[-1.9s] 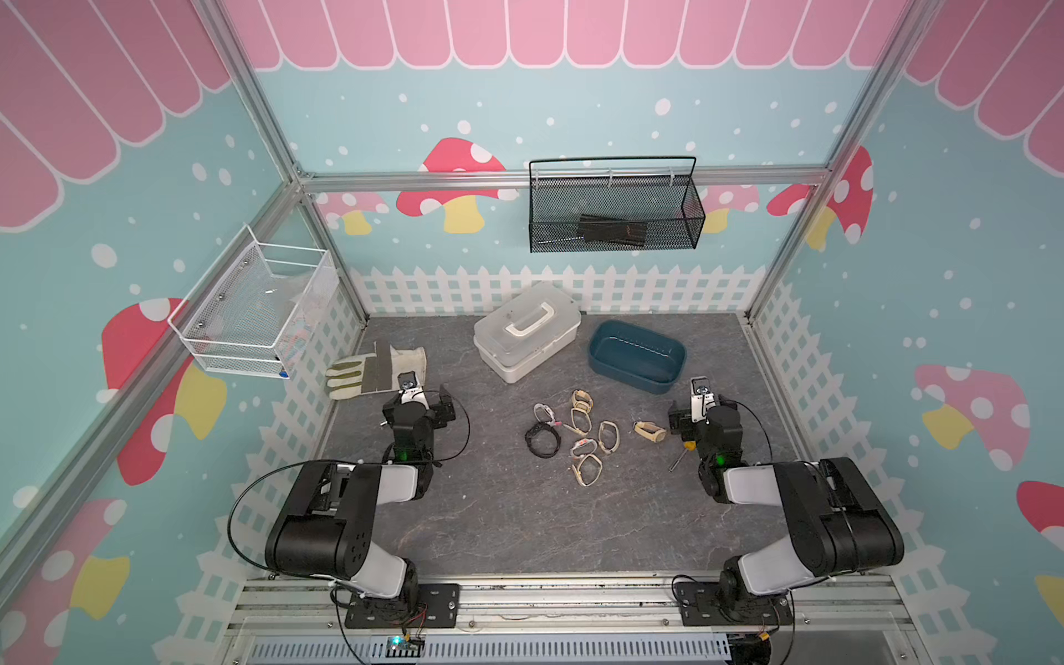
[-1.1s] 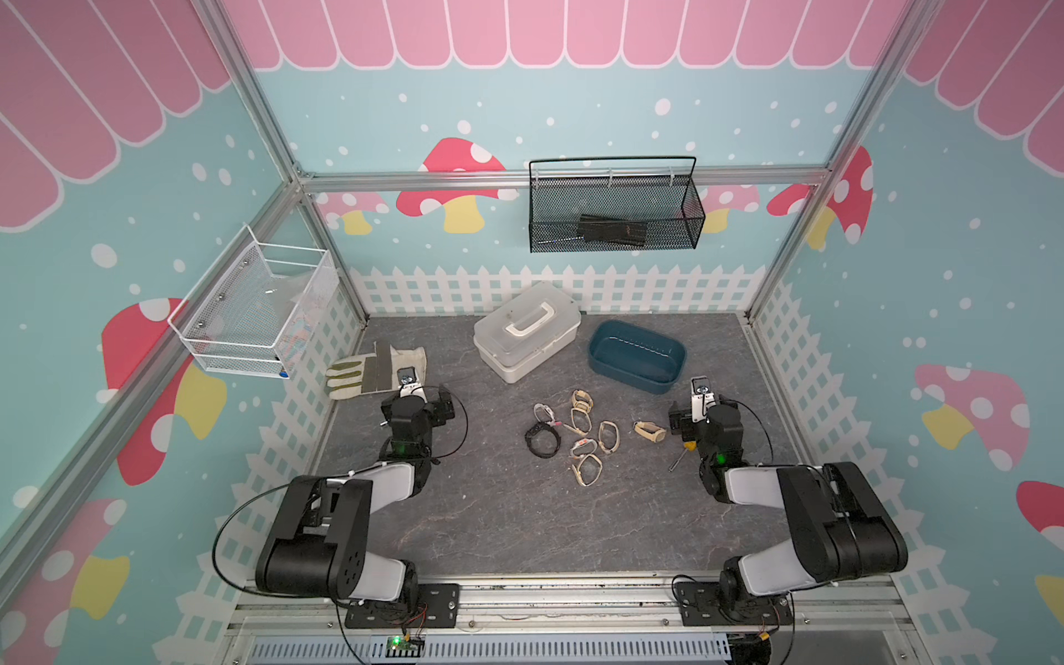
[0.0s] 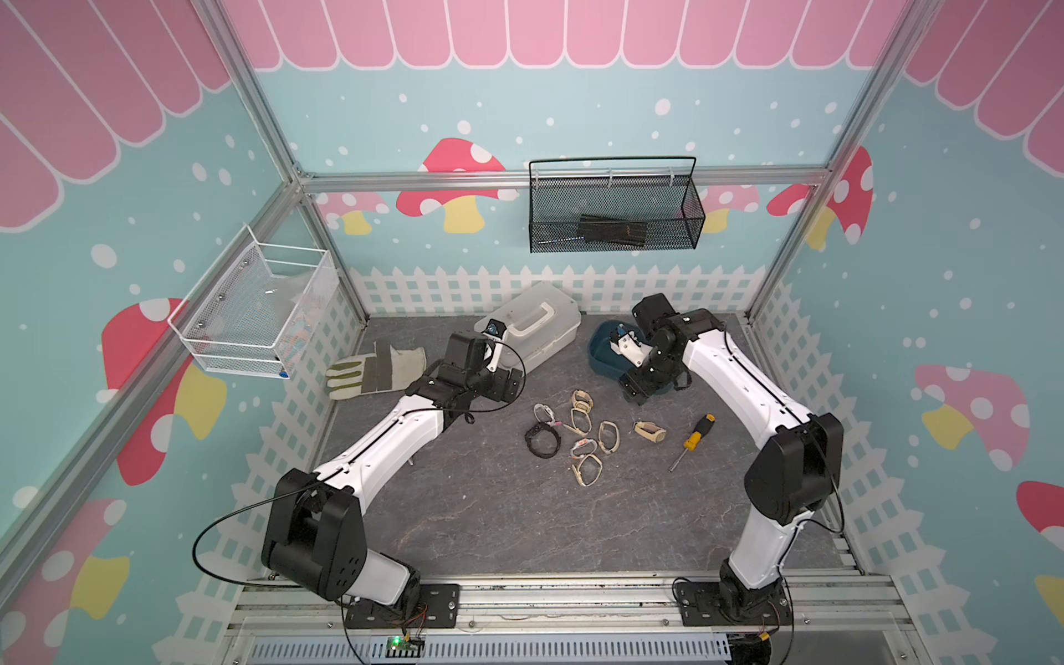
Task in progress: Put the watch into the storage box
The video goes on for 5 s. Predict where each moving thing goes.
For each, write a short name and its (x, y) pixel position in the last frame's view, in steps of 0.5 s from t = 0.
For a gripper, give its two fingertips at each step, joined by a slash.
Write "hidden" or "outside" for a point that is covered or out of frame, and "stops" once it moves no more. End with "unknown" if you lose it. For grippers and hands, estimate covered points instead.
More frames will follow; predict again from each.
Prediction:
wide tan watch: (650, 432) (650, 432) (650, 432) (651, 432) (653, 432) (652, 426) (651, 367) (652, 343) (656, 354) stops
robot's right gripper: (629, 397)/(655, 377) (633, 425)/(650, 413) (635, 433)/(646, 425) (637, 437)/(645, 431) (641, 435)/(642, 435) (641, 430)/(641, 430) (631, 362)/(632, 362) (643, 350)/(644, 350) (646, 354)/(646, 354) (644, 357)/(644, 357) (643, 363)/(652, 360)

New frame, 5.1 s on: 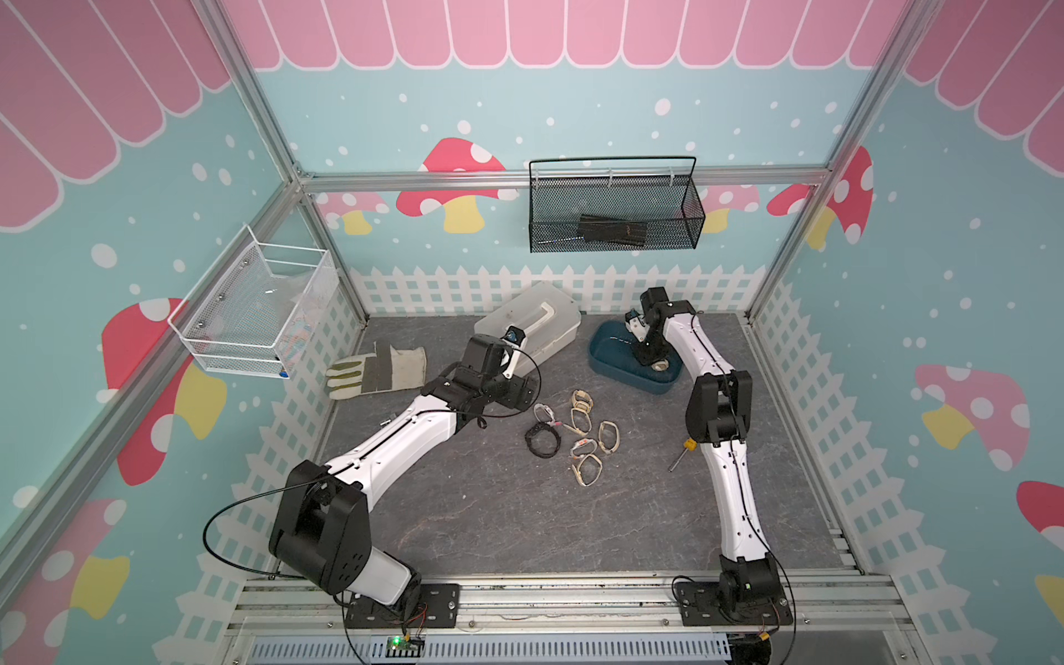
black watch: (542, 439) (542, 439) (542, 439) (542, 439) (542, 439) (542, 439) (544, 435) (571, 378) (601, 340) (609, 340) (612, 346)
robot's left gripper: (497, 368)/(534, 385) (499, 369)/(535, 386) (501, 381)/(536, 398) (511, 405)/(539, 425) (519, 418)/(542, 435) (525, 425)/(541, 437) (532, 431)/(536, 434) (565, 361)/(569, 363) (606, 329)/(611, 330) (609, 334)/(613, 335) (606, 334)/(617, 337)
robot's right gripper: (642, 364)/(652, 359) (645, 347)/(660, 341) (630, 345)/(646, 335) (614, 368)/(630, 357) (614, 369)/(630, 359) (614, 377)/(630, 366) (613, 374)/(629, 362) (634, 370)/(655, 358) (650, 383)/(674, 374) (648, 394)/(671, 384) (647, 397)/(671, 387)

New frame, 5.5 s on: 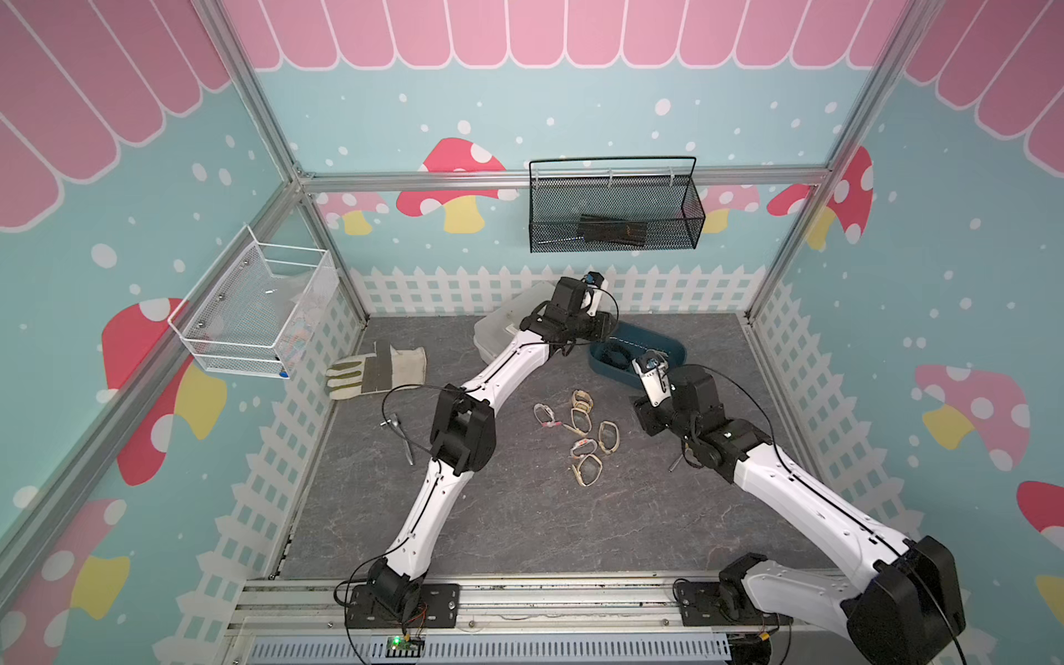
slim beige watch: (609, 436) (609, 436) (609, 436) (609, 436) (609, 439) (608, 439) (611, 410) (621, 355) (629, 349) (636, 354) (640, 357)
robot's left gripper: (602, 320)/(617, 324) (555, 326)/(571, 332) (539, 371)/(555, 376) (540, 368)/(556, 373) (537, 371)/(553, 377) stops
robot's right gripper: (631, 399)/(653, 387) (614, 416)/(632, 406) (614, 439)/(627, 433) (613, 442)/(623, 437) (616, 444)/(622, 441) (619, 442)/(620, 441) (620, 397)/(621, 396) (633, 343)/(634, 342) (646, 342)/(646, 342) (652, 356)/(652, 355) (649, 354)/(650, 354)

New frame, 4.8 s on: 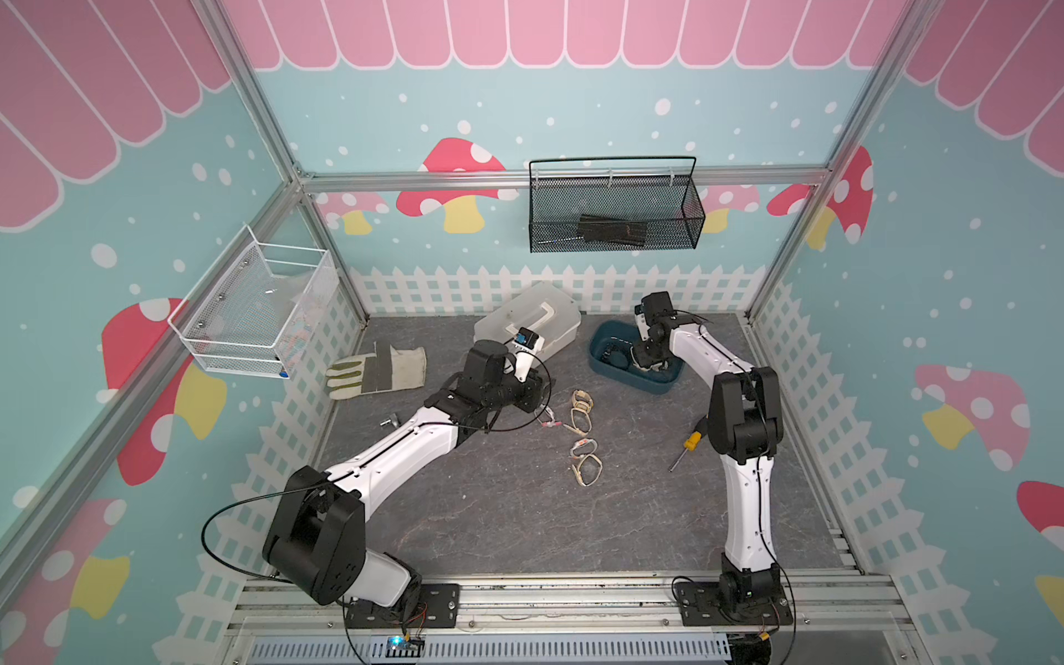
robot's left gripper: (538, 374)/(554, 382) (535, 374)/(551, 382) (535, 373)/(551, 382) (535, 377)/(551, 385) (540, 388)/(555, 394) (545, 408)/(558, 415) (545, 418)/(556, 424) (548, 419)/(557, 424) (553, 420)/(554, 420) (554, 402)/(555, 403) (541, 407)/(553, 415)
robot's right gripper: (650, 356)/(651, 355) (650, 357)/(651, 356) (649, 356)/(653, 355) (628, 341)/(637, 337) (619, 370)/(630, 364) stops

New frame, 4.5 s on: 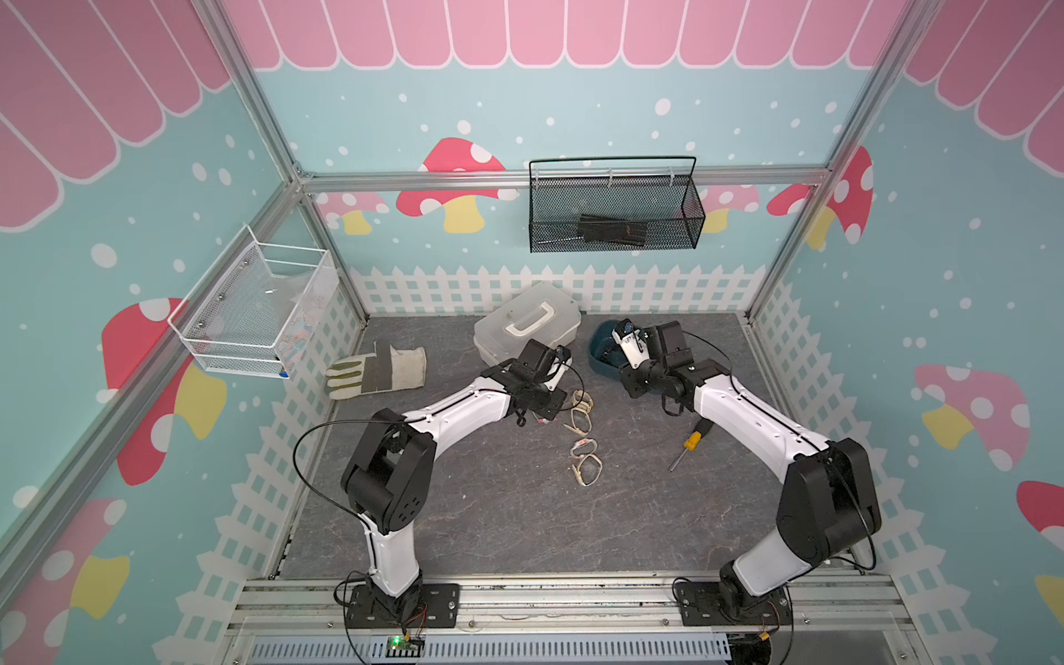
pink and white watch: (544, 414) hidden hidden hidden hidden hidden hidden (629, 341) hidden (633, 351) (635, 353)
robot's left gripper: (554, 400)/(555, 401) (540, 409)/(552, 417) (542, 413)/(557, 428) (542, 414)/(552, 427) (544, 422)/(546, 424) (549, 411)/(550, 411) (610, 338)/(610, 338) (632, 346)/(632, 346) (629, 345)/(636, 348) (614, 342)/(622, 346) (526, 338)/(535, 339)
robot's right gripper: (620, 373)/(632, 366) (621, 376)/(634, 368) (621, 376)/(634, 369) (621, 376)/(634, 369) (621, 376)/(634, 369) (621, 376)/(635, 368) (642, 373)/(660, 364) (650, 378)/(670, 371) (645, 380)/(664, 372) (629, 387)/(647, 378) (594, 404)/(608, 394)

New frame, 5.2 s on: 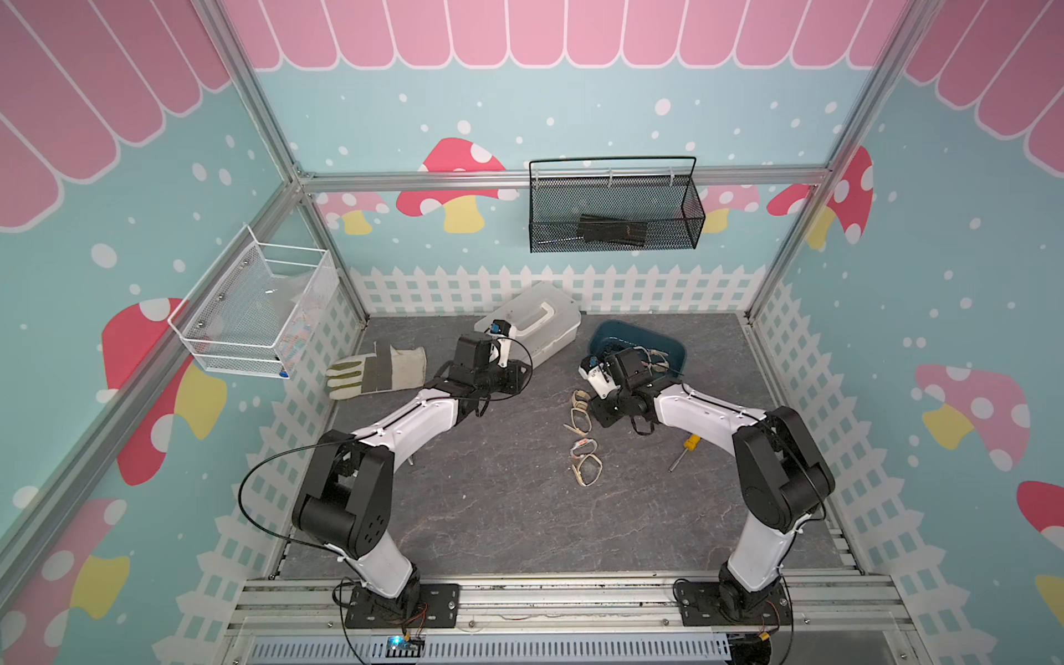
beige watch with strap tail: (578, 422) (578, 422) (579, 423) (580, 423) (582, 409) (607, 373) (636, 362) stops
robot's left gripper: (521, 367)/(530, 369) (519, 370)/(527, 371) (518, 368)/(527, 370) (518, 368)/(527, 370) (518, 369)/(527, 371) (518, 368)/(527, 369) (518, 368)/(527, 370) (518, 369)/(527, 371) (517, 371)/(527, 372) (539, 374)/(551, 377) (569, 390)/(582, 393)
robot's right gripper: (589, 411)/(601, 402) (588, 422)/(595, 417) (588, 422)/(593, 419) (589, 421)/(590, 421) (587, 404)/(588, 403) (622, 372)/(623, 372) (648, 364)/(649, 364) (645, 365)/(646, 365) (640, 366)/(646, 365) (636, 355)/(646, 353) (634, 370)/(646, 367)

